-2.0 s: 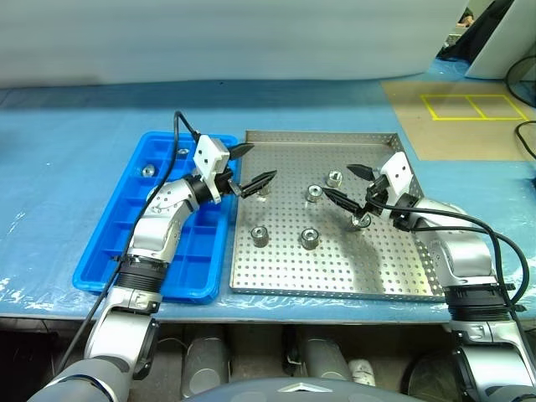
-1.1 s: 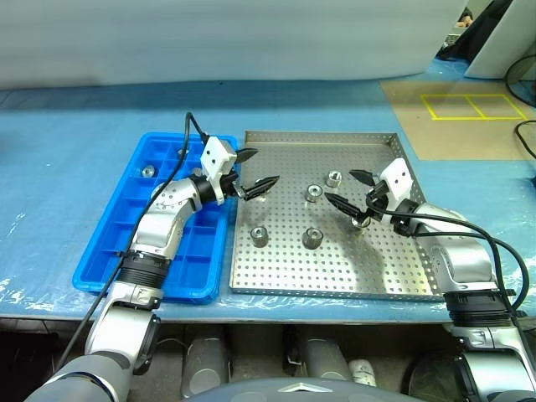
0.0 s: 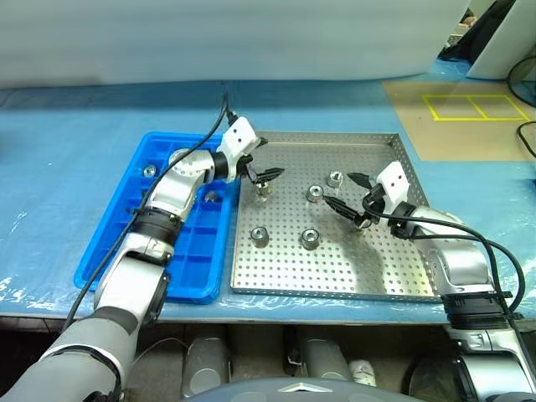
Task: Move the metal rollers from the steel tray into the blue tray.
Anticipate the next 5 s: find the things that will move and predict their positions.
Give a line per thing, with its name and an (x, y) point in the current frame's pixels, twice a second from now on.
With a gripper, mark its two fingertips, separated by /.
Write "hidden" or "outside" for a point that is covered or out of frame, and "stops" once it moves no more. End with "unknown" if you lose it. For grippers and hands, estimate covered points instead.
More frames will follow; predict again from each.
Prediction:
metal roller: (263, 188) (263, 188) (261, 187) (261, 187) (263, 186) (264, 185) (262, 147) (259, 109) (182, 123) (134, 179) (128, 208)
left gripper: (268, 141)/(285, 169) (263, 164)/(272, 192) (260, 178)/(260, 203) (264, 174)/(262, 197) (268, 172)/(267, 195) (269, 177)/(269, 198) (263, 139)/(267, 155) (257, 102)/(265, 112) (176, 119)/(190, 122) (128, 175)/(144, 176) (119, 204)/(136, 203)
right gripper: (347, 174)/(322, 196) (348, 179)/(322, 201) (345, 186)/(321, 208) (342, 187)/(318, 209) (338, 188)/(314, 211) (335, 188)/(312, 212) (332, 187)/(309, 211) (329, 186)/(306, 210) (320, 187)/(300, 211) (319, 190)/(297, 215) (318, 192)/(297, 216)

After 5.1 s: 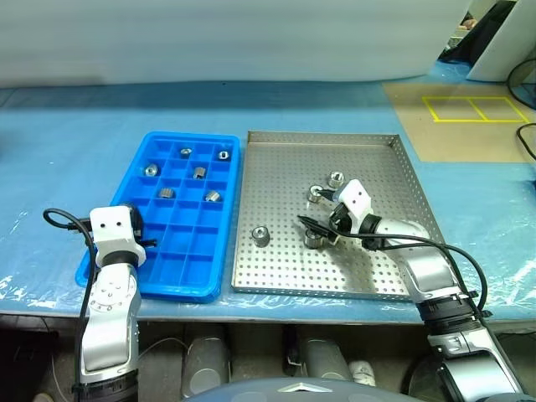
metal roller: (128, 212) hidden hidden hidden hidden (126, 218) hidden (150, 204) (145, 206) (131, 214) (125, 219)
metal roller: (260, 236) (259, 237) (257, 238) (257, 241) (263, 227) (252, 169) (161, 180) (113, 237) (114, 255) (113, 265) (107, 271)
metal roller: (336, 180) (334, 179) (331, 179) (330, 179) (330, 179) (329, 179) (339, 181) (351, 184) (347, 183) (332, 179) (327, 178)
metal roller: (313, 239) (312, 238) (309, 238) (308, 238) (308, 238) (308, 238) (315, 240) (324, 242) (320, 242) (310, 238) (306, 237)
left gripper: (119, 208)/(136, 207) (165, 213)/(182, 218) (225, 225)/(227, 240) (261, 233)/(252, 256) (268, 223)/(264, 236) (249, 163)/(258, 174) (154, 176)/(171, 181) (102, 234)/(129, 234) (164, 211)/(190, 217) (270, 151)/(286, 171) (304, 174)/(319, 194)
right gripper: (317, 192)/(297, 216) (330, 187)/(309, 212) (347, 181)/(325, 207) (357, 181)/(334, 206) (356, 182)/(332, 206) (341, 177)/(319, 202) (314, 179)/(296, 204) (295, 181)/(281, 208) (318, 179)/(301, 205) (362, 178)/(339, 204) (374, 193)/(347, 218)

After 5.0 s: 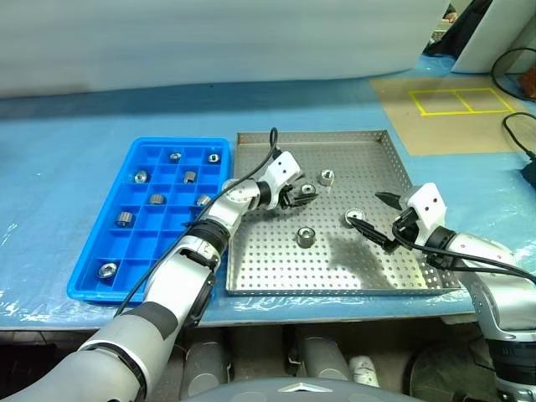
metal roller: (125, 219) (126, 219) (126, 220) (124, 221) (121, 223) (120, 223) (130, 217) (130, 216) (131, 214) hidden (152, 202)
metal roller: (107, 271) (110, 271) (109, 272) (107, 274) (104, 277) (104, 277) (113, 269) (113, 267) (115, 265) (121, 258) hidden
metal roller: (307, 192) (316, 187) (315, 183) (315, 183) hidden (322, 161) (332, 155) (362, 121) (371, 102) (302, 137) (262, 166)
metal roller: (327, 178) (330, 178) (326, 178) (325, 177) (324, 171) (332, 150) (345, 141) (377, 116) (387, 100) (314, 125) (268, 155)
metal roller: (353, 218) (358, 219) (357, 219) (355, 218) (351, 217) (351, 217) (359, 220) (361, 220) (363, 221) (368, 224) hidden
metal roller: (306, 237) (309, 239) (309, 239) (307, 238) (304, 237) (303, 237) (311, 239) (311, 239) (312, 239) (319, 240) (326, 242)
left gripper: (304, 174)/(319, 194) (311, 183)/(320, 192) (313, 177)/(324, 190) (323, 172)/(334, 190) (318, 171)/(324, 181) (319, 156)/(328, 167) (333, 147)/(343, 157) (260, 134)/(270, 140) (195, 135)/(205, 137) (165, 182)/(174, 188) (154, 209)/(164, 216)
right gripper: (374, 193)/(347, 218) (373, 196)/(345, 219) (370, 197)/(342, 220) (368, 199)/(340, 222) (367, 189)/(340, 209) (359, 144)/(336, 147) (346, 129)/(338, 115) (380, 101)/(381, 86) (391, 84)/(396, 70) (314, 117)/(308, 105) (260, 145)/(251, 140)

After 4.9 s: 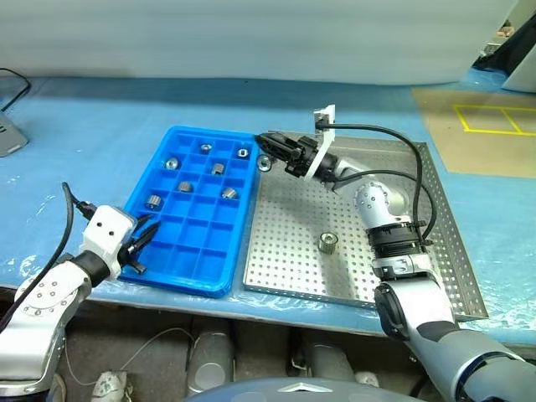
metal roller: (265, 163) (252, 176) (224, 184) (208, 181) (210, 175) (213, 168) (213, 170) (205, 179) (185, 183) (141, 215) (158, 224)
metal roller: (271, 152) (256, 163) (232, 174) (214, 173) hidden hidden hidden hidden (246, 103) (210, 155) (212, 174)
metal roller: hidden hidden hidden (375, 228) (372, 226) (368, 224) (366, 224) (365, 224) hidden (376, 229) (378, 231)
metal roller: (327, 243) (322, 240) (324, 241) hidden hidden (312, 240) (312, 240) hidden (312, 239) hidden hidden
left gripper: (153, 215)/(161, 222) (157, 183)/(178, 193) (152, 182)/(173, 192) (154, 178)/(176, 191) (178, 170)/(202, 186) (203, 161)/(229, 181) (212, 161)/(233, 179) (206, 167)/(222, 180) (192, 166)/(209, 177) (152, 195)/(167, 204) (159, 206)/(183, 214)
right gripper: (264, 144)/(255, 137) (244, 147)/(235, 152) (216, 156)/(207, 162) (199, 154)/(189, 159) (204, 147)/(194, 151) (208, 139)/(198, 142) (209, 142)/(200, 146) (214, 141)/(206, 146) (243, 94)/(235, 86) (197, 147)/(188, 156) (198, 168)/(190, 178)

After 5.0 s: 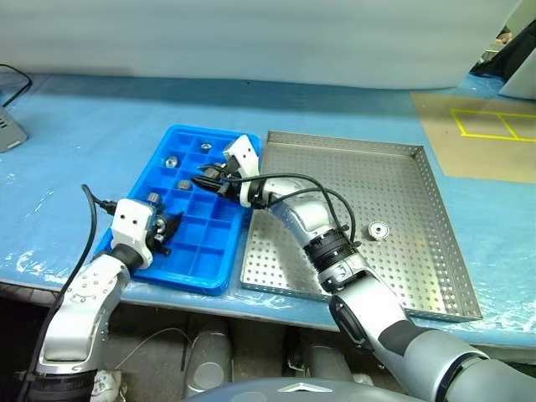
metal roller: (153, 199) (153, 199) (160, 197) (162, 196) hidden (125, 216) (127, 215) hidden (166, 195) stops
metal roller: hidden (132, 245) (137, 241) hidden hidden (105, 268) hidden (121, 255) (144, 240) (141, 241) (145, 240)
metal roller: (158, 224) (168, 229) (178, 222) (179, 221) (178, 223) hidden hidden (160, 231) (182, 220) stops
metal roller: (212, 174) (210, 188) (212, 191) (209, 201) (210, 209) hidden (181, 220) (193, 214) (213, 207) hidden (214, 207)
metal roller: (378, 231) (378, 231) (381, 234) (384, 235) (371, 229) (352, 216) (353, 210) (252, 176) (210, 229) (186, 252) (193, 255)
metal roller: hidden hidden hidden hidden (318, 243) (305, 238) (307, 237) (317, 240) hidden hidden (334, 246)
left gripper: (159, 206)/(183, 214) (139, 184)/(173, 199) (126, 188)/(163, 207) (159, 176)/(192, 196) (219, 162)/(245, 185) (249, 158)/(270, 182) (241, 160)/(261, 184) (151, 162)/(183, 184) (93, 171)/(136, 188) (97, 172)/(138, 189) (157, 161)/(188, 185)
right gripper: (198, 168)/(190, 178) (198, 182)/(190, 193) (204, 185)/(196, 197) (213, 160)/(198, 173) (276, 156)/(256, 168) (345, 187)/(326, 201) (354, 203)/(341, 214) (254, 167)/(240, 185) (210, 217)/(204, 244) (186, 239)/(182, 267) (235, 180)/(232, 205)

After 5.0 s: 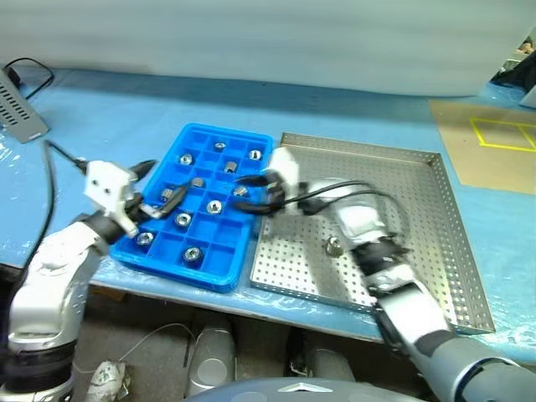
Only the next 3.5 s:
metal roller: (167, 195) hidden hidden hidden (160, 197) (148, 203) (137, 209) (129, 213)
metal roller: (145, 240) hidden hidden (126, 252) (139, 241) (128, 250) (118, 258) (111, 263)
metal roller: (183, 220) (156, 233) (157, 233) (165, 229) (177, 221) hidden hidden hidden
metal roller: (214, 207) (188, 216) (188, 216) (197, 214) (209, 208) hidden hidden hidden
metal roller: (193, 255) (171, 265) (174, 265) (178, 264) (192, 253) hidden hidden hidden
metal roller: (334, 246) (312, 239) (314, 236) (207, 193) (214, 232) (208, 238) (202, 244) (198, 247)
left gripper: (157, 161)/(188, 185) (220, 157)/(243, 183) (213, 163)/(235, 189) (133, 163)/(165, 185) (121, 172)/(157, 193) (166, 161)/(200, 179) (212, 151)/(243, 165) (238, 142)/(267, 154)
right gripper: (235, 180)/(232, 205) (328, 206)/(314, 226) (317, 226)/(305, 242) (209, 183)/(198, 203) (215, 220)/(209, 245) (264, 195)/(248, 214) (313, 170)/(288, 183) (344, 158)/(314, 168)

